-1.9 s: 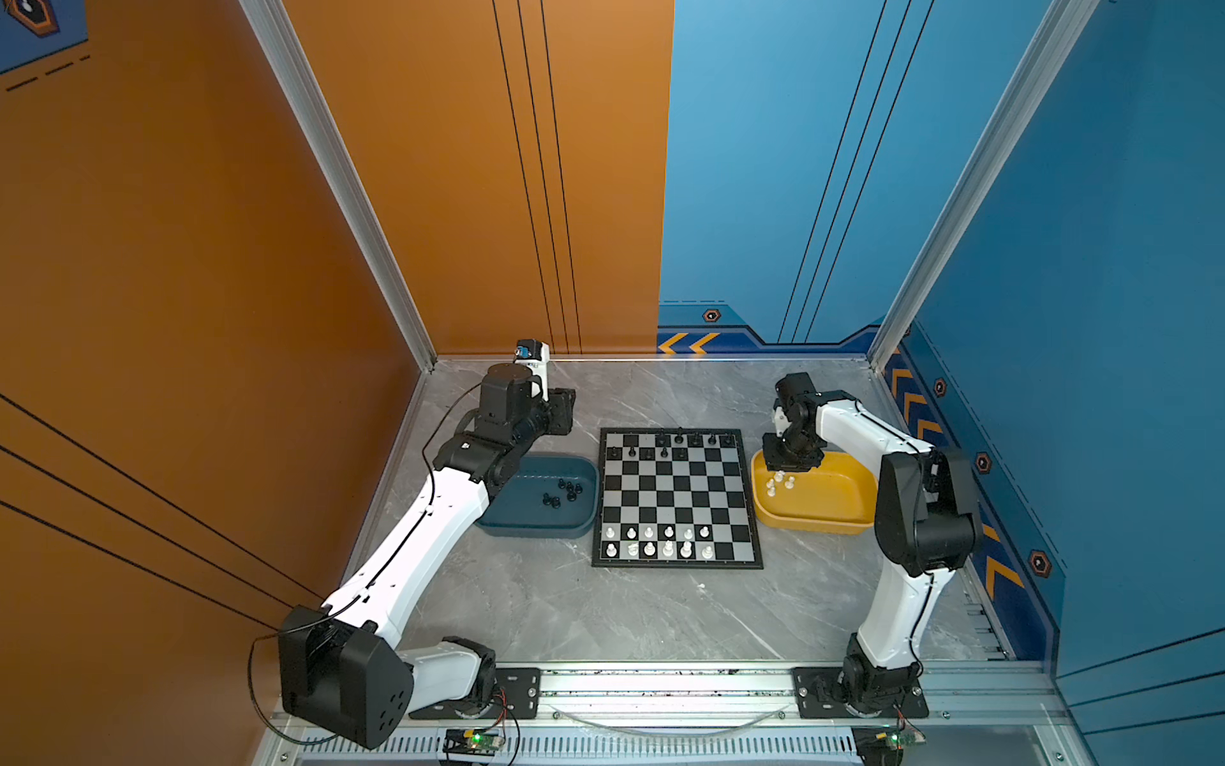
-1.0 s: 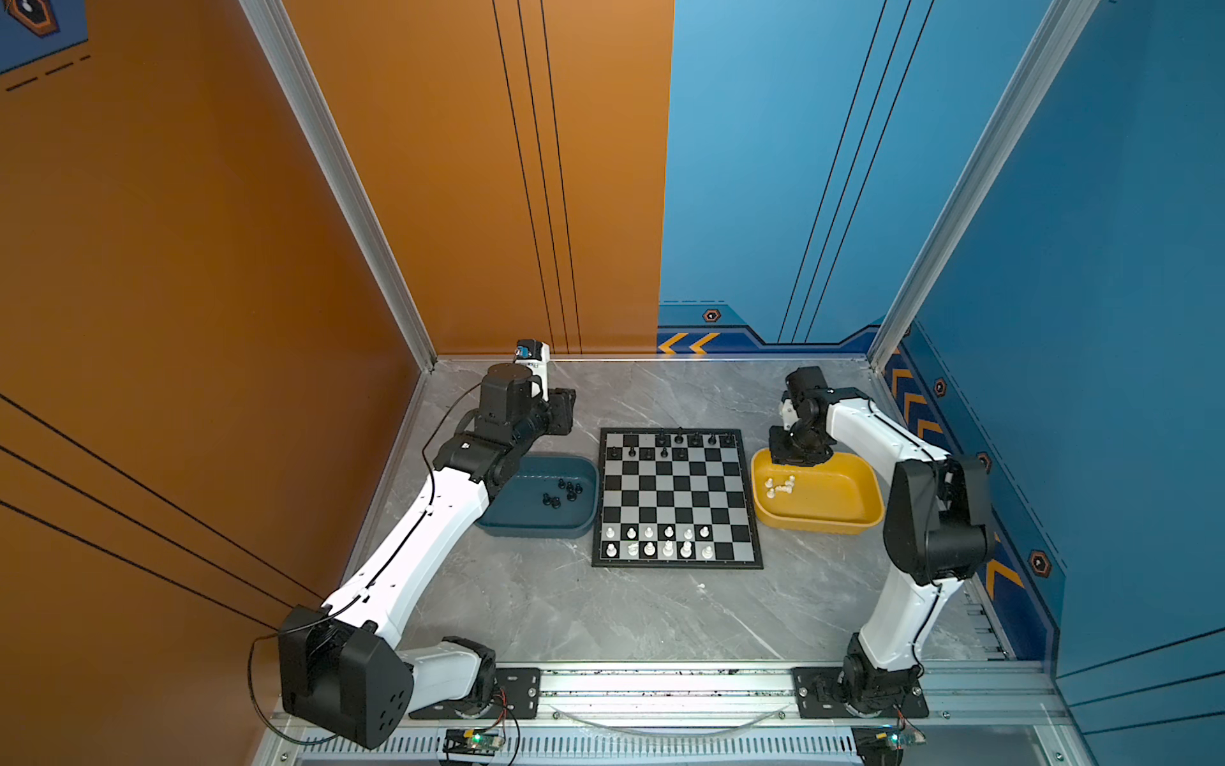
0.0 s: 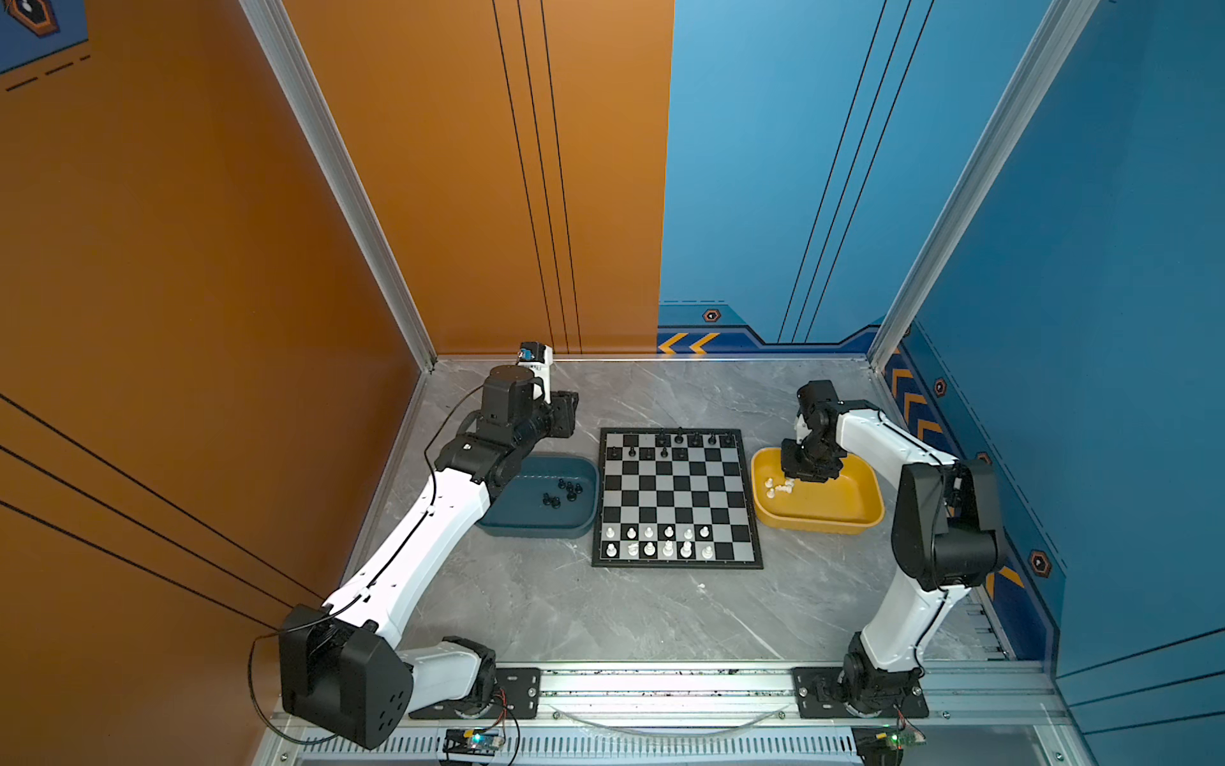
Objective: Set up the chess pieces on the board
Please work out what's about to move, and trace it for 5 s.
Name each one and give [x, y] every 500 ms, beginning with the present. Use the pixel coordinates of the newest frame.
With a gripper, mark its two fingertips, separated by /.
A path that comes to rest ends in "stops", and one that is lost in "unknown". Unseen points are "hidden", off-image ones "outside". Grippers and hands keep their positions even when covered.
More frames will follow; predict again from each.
white chess rook: [790, 483] [790, 483] [790, 483] [794, 476] hidden hidden hidden hidden hidden [745, 552] [745, 552]
robot's right gripper: [786, 476]/[801, 478] [787, 477]/[798, 480] [790, 478]/[796, 479] [792, 475]/[796, 476] [784, 459]/[788, 460] [758, 532]/[762, 531] [752, 544]/[756, 544] [743, 548]/[747, 548] [737, 548]/[749, 547] [736, 518]/[751, 518] [779, 480]/[793, 482]

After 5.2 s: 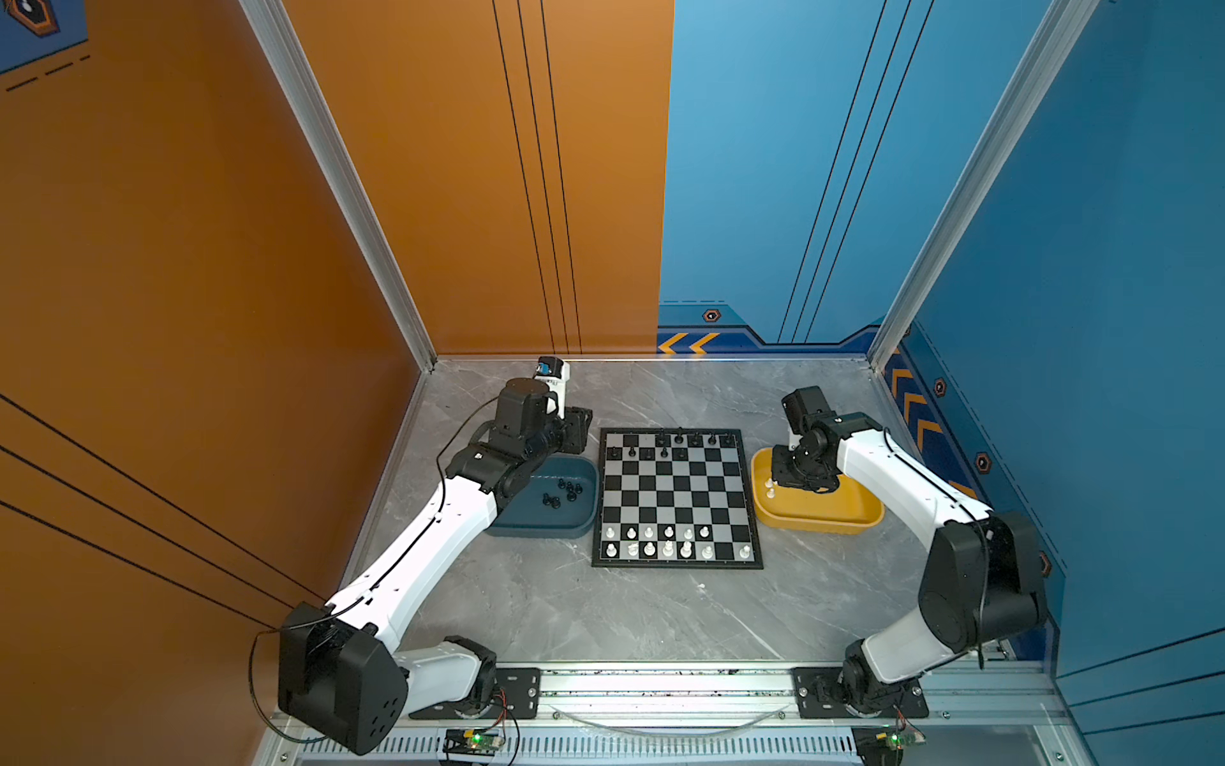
white chess pawn: [769, 484] [769, 484] [769, 484] [769, 484] [770, 483] [775, 473] hidden hidden hidden hidden [723, 532]
robot's right gripper: [781, 479]/[792, 480] [768, 472]/[777, 473] [766, 474]/[775, 476] [765, 477]/[771, 478] [766, 477]/[769, 477] [772, 465]/[774, 465] [754, 466]/[756, 466] [732, 509]/[734, 508] [719, 525]/[722, 524] stops

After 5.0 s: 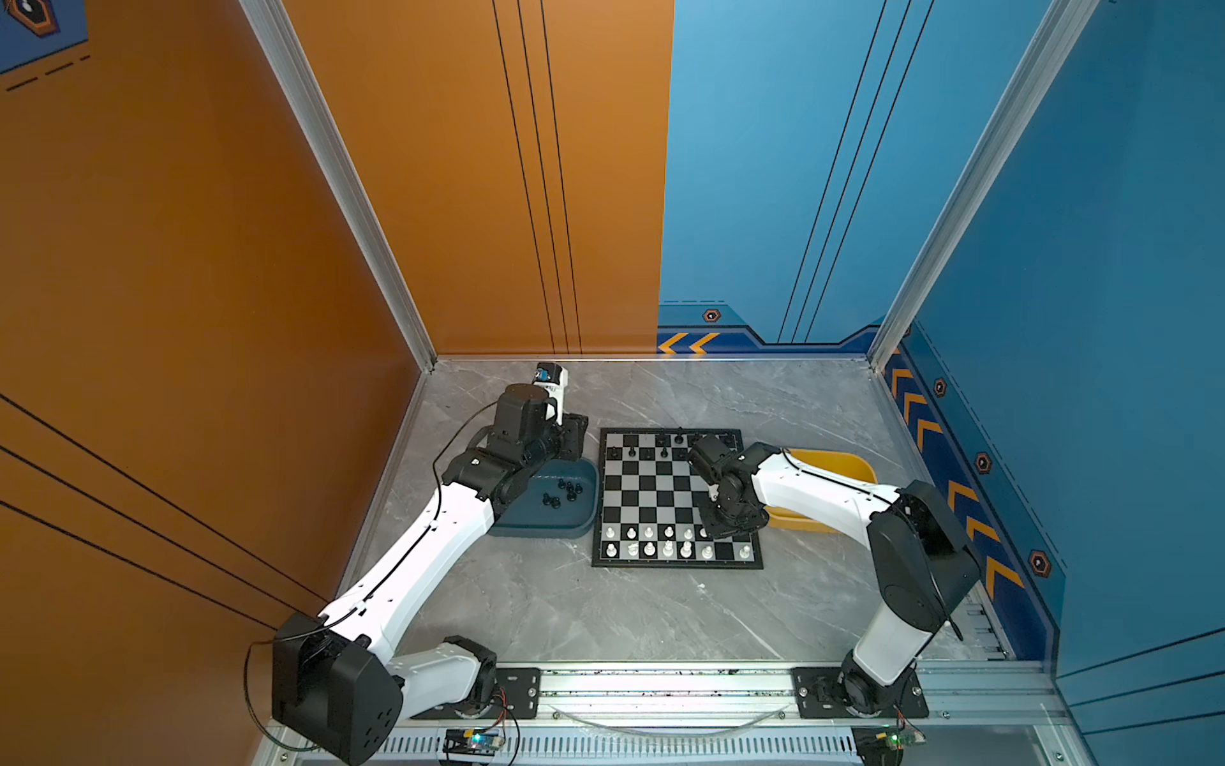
robot's right gripper: [716, 533]/[726, 531] [724, 496]/[738, 494] [775, 486]/[789, 487] [763, 486]/[776, 487] [765, 485]/[774, 486] [764, 486]/[775, 487] [767, 490]/[775, 491] [770, 491]/[773, 491] [775, 476]/[777, 476] [760, 478]/[763, 478] [743, 517]/[746, 517]

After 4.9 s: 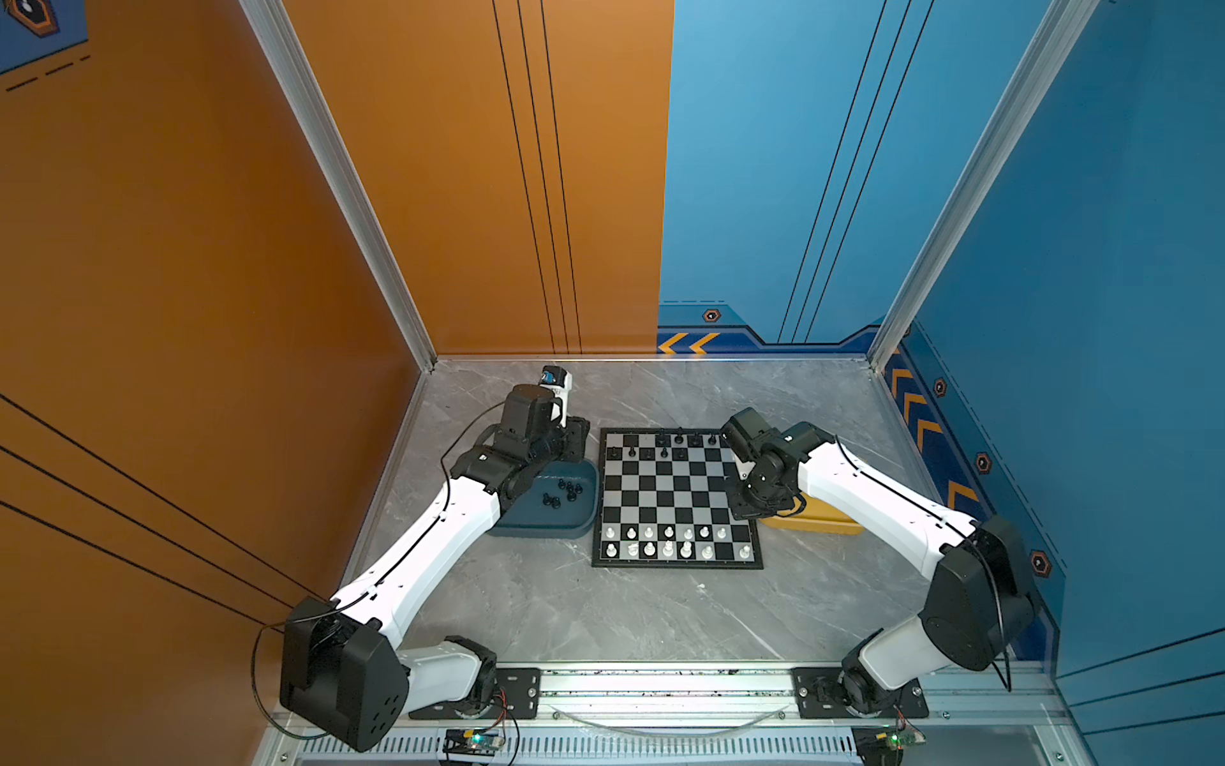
robot's left gripper: [569, 424]/[589, 426] [567, 425]/[588, 427] [567, 425]/[588, 427] [567, 425]/[588, 427] [542, 423]/[564, 423] [522, 474]/[542, 472] [529, 489]/[548, 489] [534, 493]/[552, 492] [537, 496]/[551, 495] stops
robot's right gripper: [743, 512]/[746, 512] [739, 526]/[742, 526] [738, 531]/[741, 531] [734, 531]/[745, 529] [730, 484]/[744, 483] [740, 463]/[755, 463] [743, 472]/[758, 472] stops

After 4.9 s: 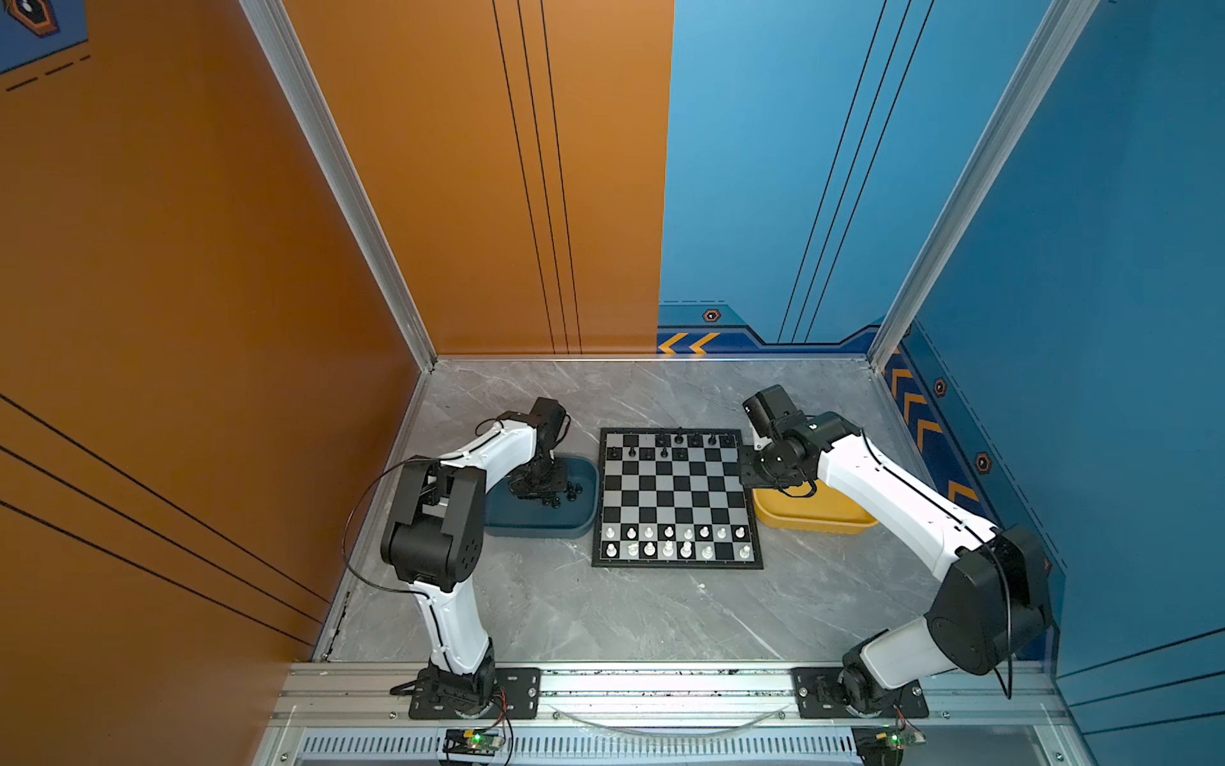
black chess piece: [547, 498] [547, 498] hidden hidden hidden hidden hidden [616, 439] stops
robot's left gripper: [544, 498]/[549, 498] [545, 497]/[549, 497] [554, 454]/[558, 454] [597, 413]/[601, 414] [608, 421]/[611, 422] [611, 429]/[615, 430] [613, 436]/[617, 437] [612, 436]/[619, 437] [610, 437]/[623, 439] [600, 404]/[617, 407] [532, 452]/[553, 453]

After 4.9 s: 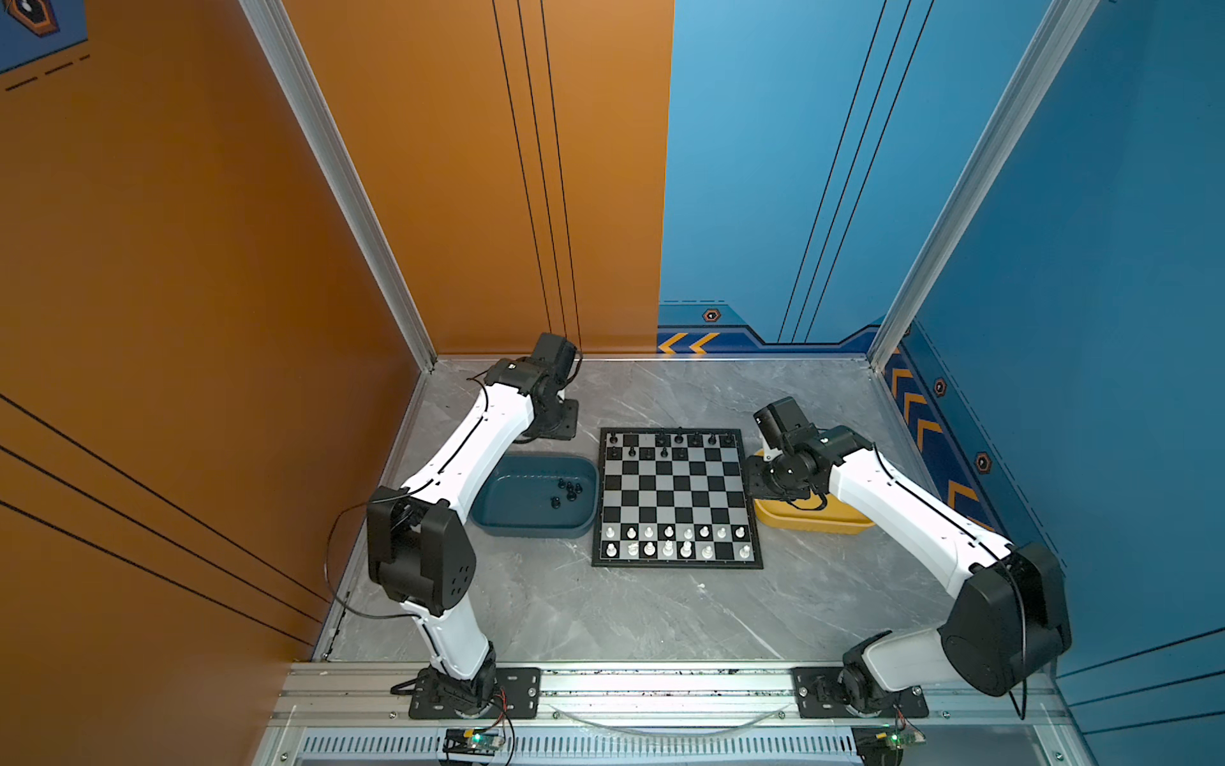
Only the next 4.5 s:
robot's left gripper: [545, 430]/[565, 432] [529, 490]/[552, 486] [540, 494]/[560, 488] [543, 500]/[561, 495] [546, 502]/[560, 498] [549, 502]/[559, 499] [554, 500]/[556, 499] [554, 499]/[556, 498] [554, 462]/[556, 461] [598, 411]/[601, 410]

